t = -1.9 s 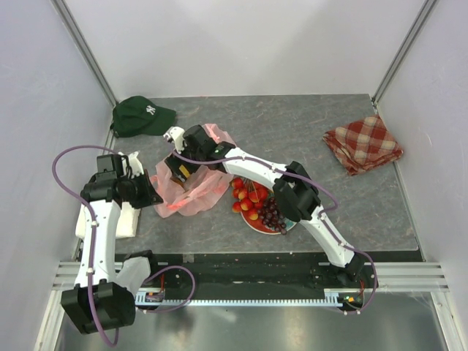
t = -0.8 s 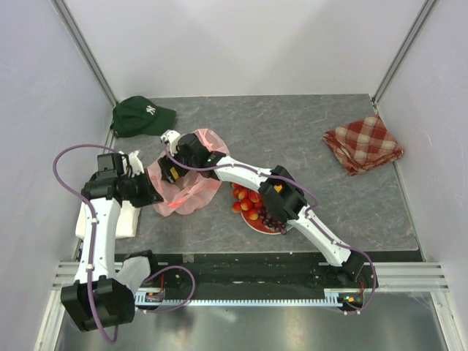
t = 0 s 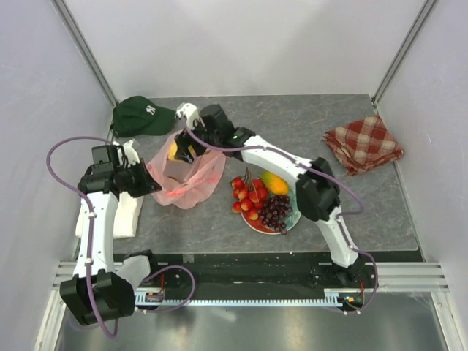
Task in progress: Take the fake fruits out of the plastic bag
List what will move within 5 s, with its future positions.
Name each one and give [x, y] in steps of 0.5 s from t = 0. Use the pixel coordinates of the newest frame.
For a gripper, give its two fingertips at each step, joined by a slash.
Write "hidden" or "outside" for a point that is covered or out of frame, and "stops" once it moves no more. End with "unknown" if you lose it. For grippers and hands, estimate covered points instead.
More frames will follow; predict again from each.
pink plastic bag: [188, 171] [190, 164] stops
yellow lemon: [178, 151] [217, 131] [292, 162] [311, 201] [308, 204] [305, 202] [298, 202] [293, 206] stops
dark purple grapes: [276, 213] [276, 213] [276, 213] [276, 213] [276, 213] [274, 213] [269, 213] [266, 213] stops
robot's left gripper: [161, 187]/[161, 187] [160, 180]/[160, 180] stops
robot's right gripper: [176, 157]/[187, 143] [217, 135]/[229, 125] [297, 161]/[312, 147] [311, 213]/[316, 195] [306, 208]/[307, 193] [304, 206]/[304, 193] [298, 209]/[297, 197] [291, 212]/[290, 200] [288, 212]/[288, 201] [286, 209]/[287, 196] [282, 188]/[284, 173]

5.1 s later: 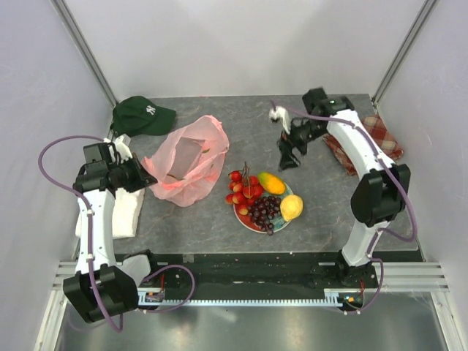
pink plastic bag: [189, 162] [188, 168] [185, 176] [186, 178] [180, 171] [177, 164] [177, 128] [165, 142] [162, 148] [169, 144] [171, 147]
robot's left gripper: [156, 180]/[156, 180] [165, 195]/[165, 195] [168, 209]/[168, 209] [161, 208]/[161, 208] [158, 205]/[158, 205] [147, 170]/[147, 170] [134, 105]/[134, 105] [144, 178]/[144, 178] [137, 181]/[137, 181] [146, 177]/[146, 177] [144, 175]/[144, 175]
robot's right gripper: [278, 170]/[281, 153] [196, 163]/[199, 151] [171, 184]/[173, 174] [174, 197]/[177, 180] [166, 183]/[174, 167] [177, 159]/[187, 146] [202, 113]/[215, 103] [187, 149]/[196, 135] [172, 153]/[180, 139] [163, 159]/[171, 146] [181, 172]/[186, 160]

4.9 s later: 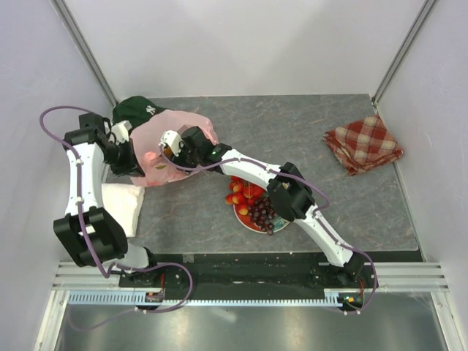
pink plastic bag: [170, 146] [176, 151] [176, 153] [179, 160] [182, 168] [182, 168] [180, 163] [177, 159] [177, 159] [176, 159] [183, 159]
brown kiwi: [170, 153] hidden hidden hidden hidden hidden [176, 162] [178, 162] [178, 162] [173, 162] [175, 158]
robot's left gripper: [144, 174]/[144, 174] [145, 179]/[145, 179] [148, 181]/[148, 181] [148, 183]/[148, 183] [145, 183]/[145, 183] [146, 186]/[146, 186] [147, 190]/[147, 190] [148, 192]/[148, 192] [147, 188]/[147, 188] stops
robot's right gripper: [178, 169]/[183, 157] [179, 164]/[184, 151] [179, 157]/[186, 144] [189, 178]/[193, 166] [188, 195]/[190, 183] [179, 177]/[184, 162] [179, 167]/[187, 149] [170, 169]/[177, 151] [172, 167]/[177, 154] [166, 167]/[168, 156] [174, 169]/[176, 157]

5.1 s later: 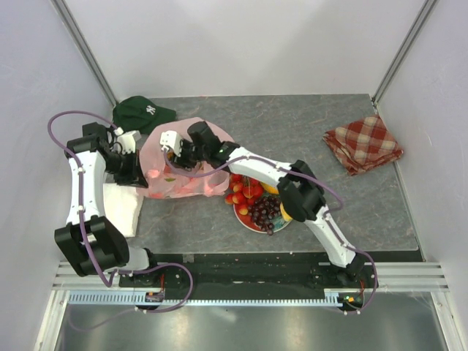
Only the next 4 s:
pink plastic bag: [184, 159] [186, 152] [188, 150] stops
brown kiwi: [175, 157] [200, 170] [252, 189] [265, 189] [269, 189] stops
robot's left gripper: [148, 186]/[148, 186] [150, 173]/[150, 173] [151, 169]/[151, 169] [152, 169]/[152, 169] [152, 169]/[152, 169] [152, 168]/[152, 168] [152, 152]/[153, 152] [135, 136]/[157, 135] [126, 93]/[154, 101]
robot's right gripper: [174, 165]/[176, 153] [198, 171]/[200, 157] [260, 193]/[259, 178] [271, 197]/[271, 184] [270, 202]/[270, 179] [267, 179]/[270, 152] [261, 152]/[277, 130] [263, 133]/[285, 115] [278, 124]/[303, 107]

